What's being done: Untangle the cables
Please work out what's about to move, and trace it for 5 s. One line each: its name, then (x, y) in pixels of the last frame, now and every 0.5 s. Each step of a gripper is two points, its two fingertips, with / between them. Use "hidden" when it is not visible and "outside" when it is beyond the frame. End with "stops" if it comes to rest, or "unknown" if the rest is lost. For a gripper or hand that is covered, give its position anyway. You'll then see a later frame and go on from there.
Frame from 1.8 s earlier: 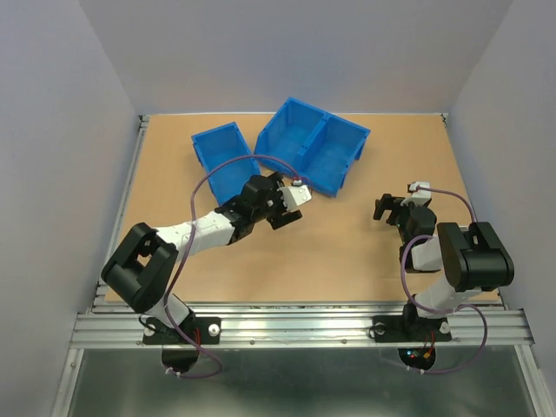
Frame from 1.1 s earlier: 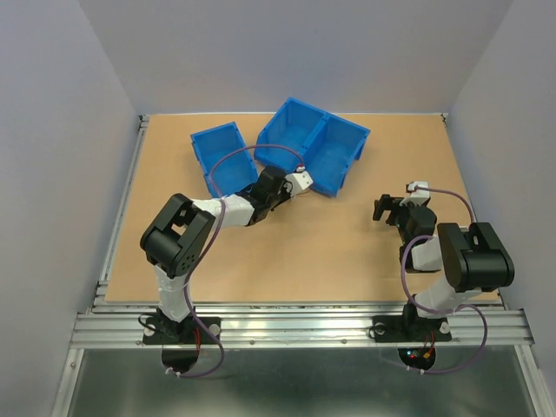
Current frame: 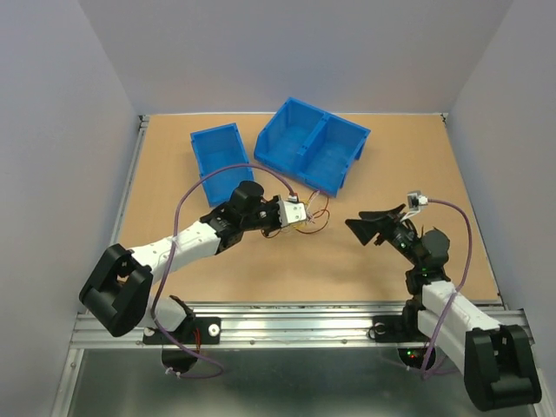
tangled bundle of cables: (300, 216) (298, 222) (296, 223) (304, 229) (308, 232) (303, 227) (293, 205) (253, 178) (215, 175) (226, 202) (229, 208)
long red cable: (313, 218) (309, 220) (309, 220) (313, 223) (314, 223) (313, 215) (335, 208) (348, 204) (346, 206) (286, 231) (273, 236)
thin white cable: (303, 214) (302, 221) (301, 224) (306, 229) (308, 231) (304, 225) (295, 204) (258, 180) (222, 176) (226, 208) (228, 214)
thin yellow cable: (301, 216) (300, 221) (299, 223) (305, 227) (308, 228) (305, 222) (291, 202) (243, 173) (196, 164) (222, 192) (229, 199)
robot's left gripper: (291, 216)/(291, 216) (291, 223)/(291, 223) (290, 224)/(290, 227) (284, 211)/(287, 233) (289, 211)/(292, 239) (298, 225)/(298, 225) (262, 187)/(262, 187) (215, 162)/(215, 162) (163, 152)/(163, 152) (213, 175)/(213, 175) (218, 179)/(218, 179)
robot's right gripper: (345, 221)/(356, 214) (309, 233)/(320, 224) (314, 219)/(314, 219) (328, 211)/(328, 211) (317, 205)/(317, 205) (305, 203)/(305, 203) (360, 204)/(360, 204) (398, 203)/(398, 203) (406, 204)/(406, 204) (333, 222)/(353, 213) (295, 248)/(307, 233)

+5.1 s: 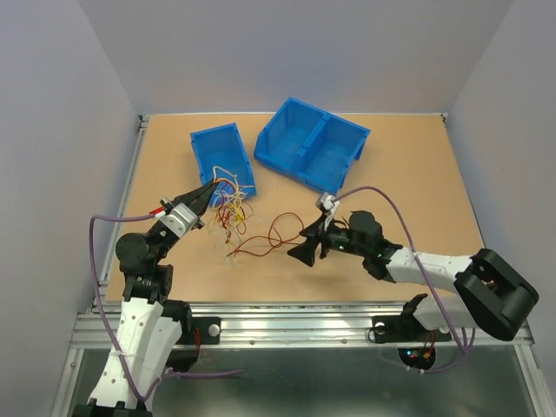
tangled bundle of cables: (229, 208) (229, 205) (227, 189) (238, 175) (268, 218) (279, 232) (279, 235) (278, 237) (278, 235) (291, 228) (291, 226)
long red cable: (273, 236) (269, 238) (293, 227) (355, 218) (354, 233) (340, 234) (340, 227) (343, 220) (356, 190) (453, 145) (465, 184)
thin white cable: (228, 215) (228, 210) (230, 191) (251, 176) (274, 218) (282, 231) (282, 235) (281, 239) (282, 238) (293, 229) (292, 228)
thin yellow cable: (229, 200) (229, 196) (221, 181) (222, 171) (260, 217) (276, 230) (276, 232) (275, 234) (278, 234) (288, 231) (289, 226)
robot's left gripper: (217, 179)/(217, 179) (215, 176)/(215, 176) (203, 169)/(203, 169) (170, 159)/(170, 159) (225, 177)/(236, 190) (265, 192)/(276, 223) (297, 207)/(303, 236) (307, 232)/(308, 238) (302, 226)/(302, 226) (301, 223)/(301, 223) (297, 217)/(298, 218)
robot's right gripper: (287, 251)/(298, 234) (269, 242)/(286, 228) (293, 230)/(293, 230) (391, 209)/(391, 209) (379, 216)/(379, 216) (354, 210)/(354, 210) (351, 207)/(351, 207) (355, 203)/(355, 203) (388, 167)/(388, 167) (501, 107)/(501, 107) (505, 124)/(505, 124)

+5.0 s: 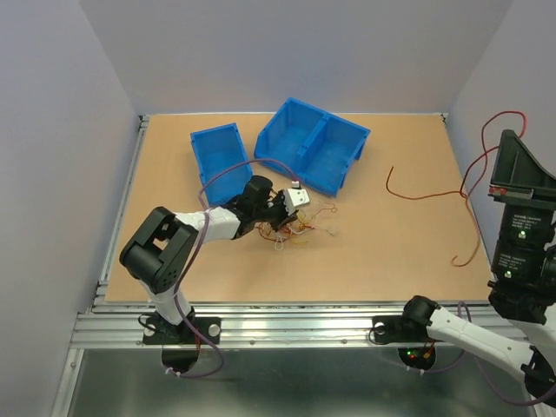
long red cable: (466, 184) (340, 136) (341, 140) (343, 144) (337, 160) (331, 175) (331, 173) (331, 171) (331, 171) (331, 171) (326, 158)
robot's left gripper: (297, 217)/(298, 219) (286, 195)/(294, 217) (253, 176)/(269, 200) (248, 175)/(265, 198) (242, 153)/(262, 178) (238, 135)/(262, 158) (224, 143)/(251, 159) (227, 148)/(253, 165) stops
robot's right gripper: (505, 124)/(505, 124) (358, 97)/(358, 97) (331, 86)/(331, 86) (349, 85)/(349, 85) (345, 109)/(345, 109) (337, 133)/(350, 140) (332, 114)/(352, 122) (336, 180)/(356, 184) (330, 191)/(347, 193) (324, 200)/(333, 201) (326, 183)/(326, 183)

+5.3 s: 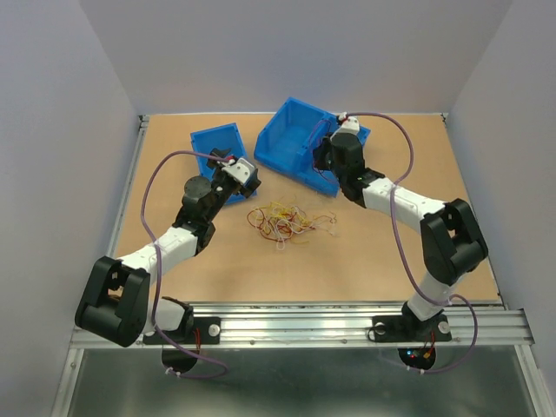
thin white cable: (290, 224) (290, 224) (290, 224) (290, 224) (290, 224) (290, 224) (290, 224) (290, 224) (290, 224) (289, 215) (288, 208)
robot's left gripper: (232, 149)/(256, 168) (237, 150)/(260, 171) (238, 153)/(261, 174) (245, 155)/(269, 177) (235, 158)/(261, 179) (263, 178)/(279, 203) (278, 191)/(285, 218) (284, 199)/(288, 223) (273, 181)/(283, 204) (267, 179)/(279, 201) (266, 177)/(278, 199)
robot's right gripper: (317, 150)/(317, 150) (337, 149)/(337, 149) (333, 141)/(337, 143) (325, 136)/(344, 139) (317, 198)/(336, 199) (328, 215)/(345, 212) (331, 214)/(348, 212) (321, 220)/(333, 218) (292, 224)/(304, 218) (291, 204)/(291, 204) (298, 187)/(298, 187)

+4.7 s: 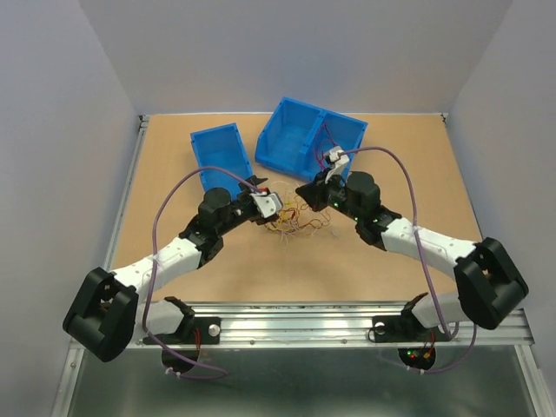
tangled bundle of cables: (292, 217) (293, 221) (295, 223) (295, 226) (295, 227) (294, 231) stops
thin white cable: (288, 208) (289, 208) (290, 210) (290, 214) (289, 213) (288, 208) (281, 179) (245, 145) (206, 129) (177, 137) (193, 149)
thin yellow cable: (288, 215) (286, 221) (286, 224) (286, 227) stops
robot's left gripper: (267, 179)/(279, 201) (258, 172)/(275, 199) (278, 195)/(286, 222) (275, 191)/(284, 214) (279, 201)/(279, 201) (274, 192)/(274, 192) (265, 150)/(265, 150) (227, 91)/(227, 91) (133, 81)/(133, 81) (157, 96)/(157, 96) (175, 97)/(175, 97)
robot's right gripper: (294, 191)/(294, 191) (298, 191)/(298, 191) (296, 194)/(296, 194) (292, 201)/(292, 201) (292, 201)/(292, 201) (286, 209)/(293, 203) (281, 216)/(287, 212) (284, 218)/(288, 216) (287, 215)/(287, 215) (285, 212)/(292, 205) (278, 221)/(289, 209)

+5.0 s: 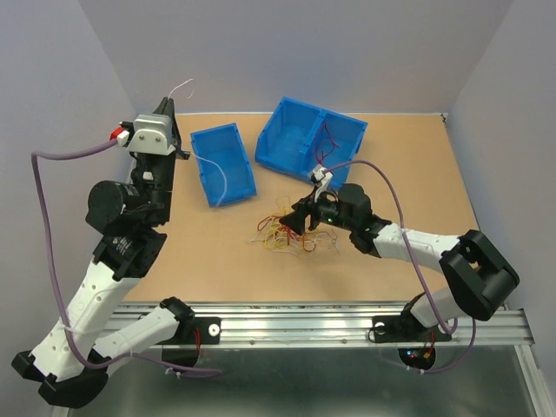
tangled bundle of cables: (291, 232) (291, 232) (291, 232) (291, 232) (291, 232) (291, 232) (291, 232) (291, 232) (291, 232) (288, 231) (285, 222)
thin white cable: (195, 150) (223, 133) (213, 117) (217, 137) (226, 158) (228, 170) (226, 175) (225, 175) hidden (222, 172) (222, 172)
thin yellow cable: (285, 229) (285, 229) (285, 229) (285, 229) (285, 229) (285, 229) (285, 229) (285, 229) (285, 229) (292, 215) (293, 186)
robot's left gripper: (175, 97)/(175, 97) (205, 61)/(205, 61) (186, 49)/(186, 49) (199, 85)/(199, 85) (219, 122)/(219, 122) (221, 156)/(221, 156) (221, 162)/(233, 169) (223, 136)/(243, 151) (251, 157)/(269, 173) (258, 167)/(274, 187) (264, 172)/(278, 195)
robot's right gripper: (278, 221)/(289, 209) (278, 218)/(290, 206) (281, 209)/(293, 196) (285, 208)/(298, 195) (288, 209)/(301, 197) (288, 209)/(302, 197) (289, 218)/(304, 209) (286, 216)/(298, 210) (290, 212)/(290, 212) (294, 185)/(294, 185) (296, 146)/(296, 146)

